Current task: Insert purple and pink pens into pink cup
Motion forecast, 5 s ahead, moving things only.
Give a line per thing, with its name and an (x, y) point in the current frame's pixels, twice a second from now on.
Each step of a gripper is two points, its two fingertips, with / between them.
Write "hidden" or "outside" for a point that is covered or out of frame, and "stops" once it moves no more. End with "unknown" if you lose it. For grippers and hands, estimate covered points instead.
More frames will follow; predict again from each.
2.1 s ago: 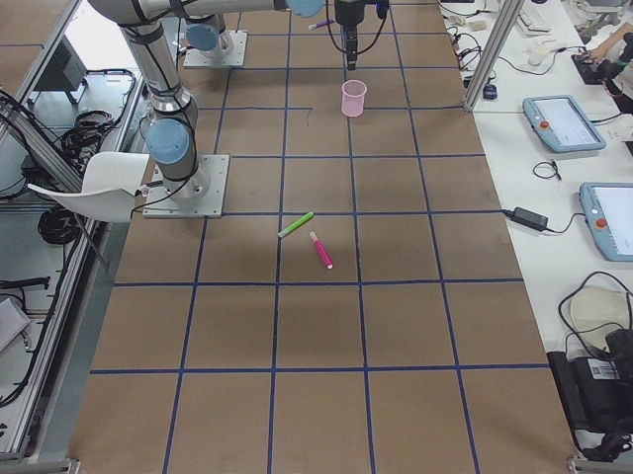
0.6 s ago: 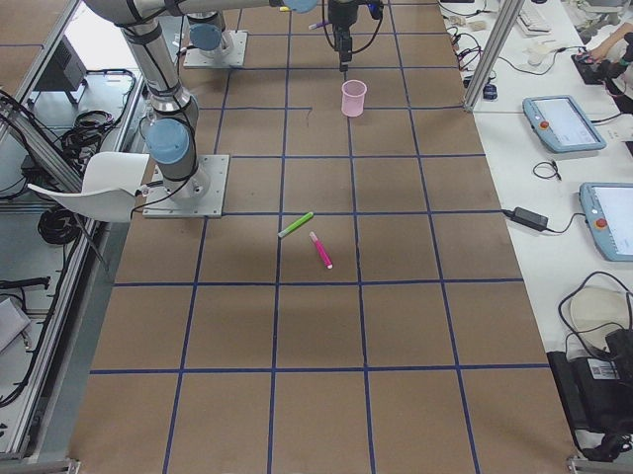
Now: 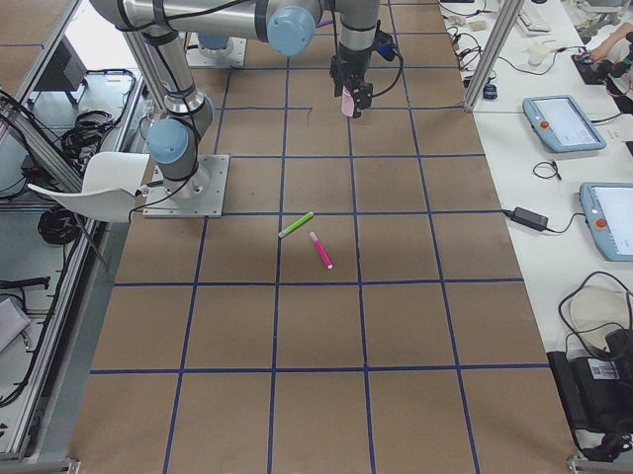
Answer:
pink pen: (321, 250) (321, 250) (321, 250) (321, 250) (321, 250) (321, 250) (321, 250) (321, 250) (321, 250) (323, 248) (330, 238)
purple pen: (321, 24) (321, 24) (321, 24) (321, 24) (321, 24) (321, 24) (321, 24) (322, 19) (324, 15) (324, 11) hidden
robot's left gripper: outside outside outside/(339, 3) (332, 4)/(337, 14) (331, 10)/(336, 20) (330, 16)/(334, 23) (329, 20)/(332, 25) (329, 22)/(332, 26) (331, 21)/(332, 23) (338, 5)/(339, 7) outside
robot's right gripper: (339, 94)/(356, 114) (334, 152)/(357, 172) (307, 193)/(333, 211) (288, 217)/(318, 228) (305, 245)/(335, 242) (317, 256)/(341, 245) (315, 260)/(338, 250) (317, 262)/(335, 254) (318, 263)/(335, 256) (323, 262)/(330, 258) (325, 261)/(330, 259)

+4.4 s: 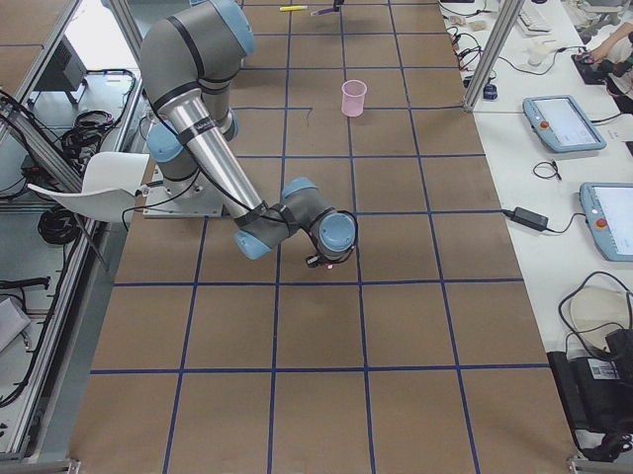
pink pen: (321, 250) (329, 240) (337, 229) (346, 193) (358, 133) (364, 96) (365, 76) (360, 78) (355, 89) (353, 95) (353, 98)
robot's left gripper: (336, 9)/(337, 11) outside outside outside outside outside outside outside outside outside outside
robot's right gripper: (322, 262)/(331, 258) (324, 261)/(329, 259) (333, 254)/(338, 252) (353, 204)/(359, 202) (361, 138)/(367, 137) (364, 97)/(369, 95) (365, 83)/(370, 81) (358, 87)/(362, 85) (354, 88)/(359, 86) (349, 85)/(371, 78) (350, 74)/(377, 68)

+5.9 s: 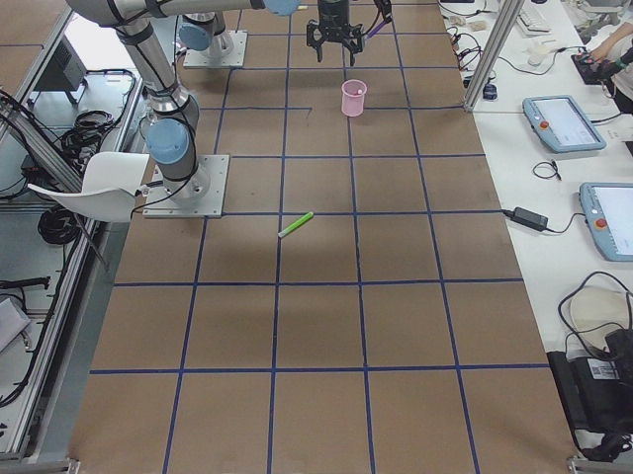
purple pen: (375, 30) (369, 54) (366, 69) (362, 76) (359, 81) (356, 85) (354, 88) stops
robot's left gripper: (386, 24)/(388, 26) (382, 44)/(384, 46) (380, 57)/(382, 58) (373, 66)/(374, 68) (369, 70)/(371, 72) (366, 73)/(368, 75) (364, 66)/(371, 75) (368, 51)/(377, 62) (369, 25)/(377, 36) outside/(358, 4) outside
robot's right gripper: (322, 60)/(352, 65) (333, 46)/(350, 61) (336, 51)/(342, 71) (338, 59)/(338, 78) (339, 64)/(339, 81) stops

